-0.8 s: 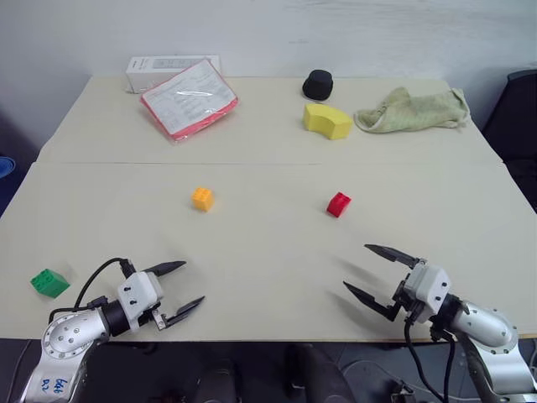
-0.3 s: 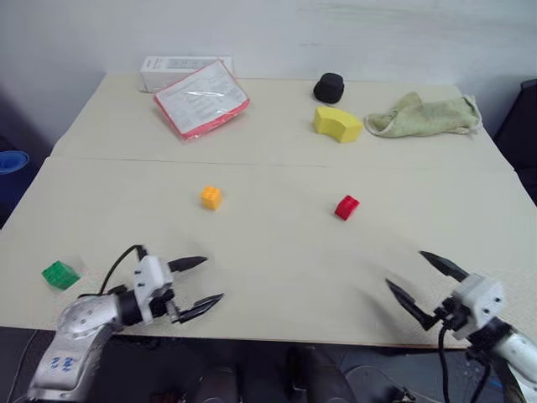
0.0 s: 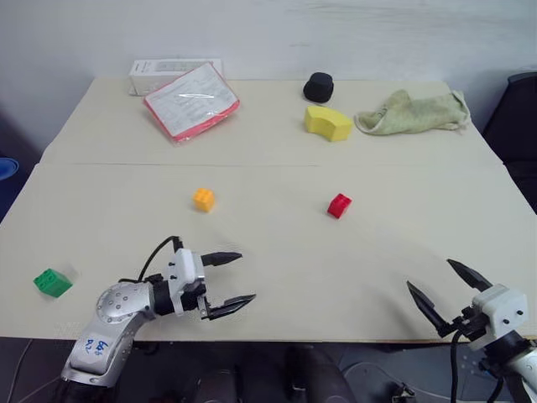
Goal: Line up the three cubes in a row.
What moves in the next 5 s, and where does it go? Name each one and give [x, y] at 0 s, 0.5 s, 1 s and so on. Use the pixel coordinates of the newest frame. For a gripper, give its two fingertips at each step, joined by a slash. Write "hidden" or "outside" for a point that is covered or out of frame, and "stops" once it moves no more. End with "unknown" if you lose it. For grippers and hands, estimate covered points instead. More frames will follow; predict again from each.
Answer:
red cube: [341, 206] [341, 206] [332, 218] [313, 258] stops
green cube: [52, 283] [52, 283] [52, 283] [52, 283] [52, 283] [52, 283] [52, 283] [52, 283] [52, 283] [110, 254] [210, 242]
left gripper: [243, 255]/[256, 295] [248, 234]/[264, 270] [243, 240]/[260, 277] [240, 244]/[257, 282] [233, 248]/[251, 284] [127, 266]/[164, 281] [2, 329]/[52, 316] [14, 314]/[57, 289] [26, 296]/[62, 273] [97, 254]/[122, 252] [207, 234]/[216, 249]
right gripper: [446, 259]/[407, 281] [373, 185]/[350, 209] [344, 205]/[331, 226] [308, 249]/[306, 270] [303, 241]/[307, 273] [367, 223]/[352, 261] [344, 230]/[328, 273] [330, 239]/[317, 284] [322, 241]/[311, 287] [336, 244]/[325, 290] [362, 249]/[345, 294]

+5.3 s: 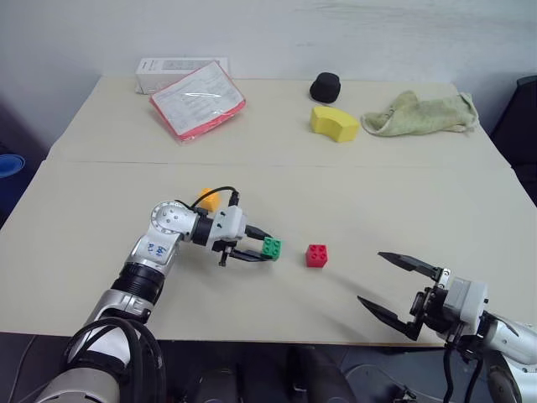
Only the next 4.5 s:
orange cube: [206, 199] [206, 199] [206, 199] [206, 199] [206, 199] [206, 206] [212, 228] [223, 245] [220, 248] [217, 249]
left gripper: [274, 238]/[272, 259] [250, 245]/[251, 273] [218, 248]/[222, 285] [130, 226]/[161, 239] [198, 170]/[226, 182] [208, 192]/[221, 203] [221, 216]/[223, 233] [224, 238]/[222, 258] [190, 248]/[190, 276] [164, 251]/[168, 282]
right gripper: [378, 253]/[357, 296] [379, 250]/[358, 293] [378, 245]/[356, 288] [369, 223]/[345, 265] [353, 223]/[331, 266] [357, 226]/[331, 266] [358, 228]/[333, 269] [364, 236]/[344, 278] [378, 239]/[363, 284] [390, 245]/[383, 292]

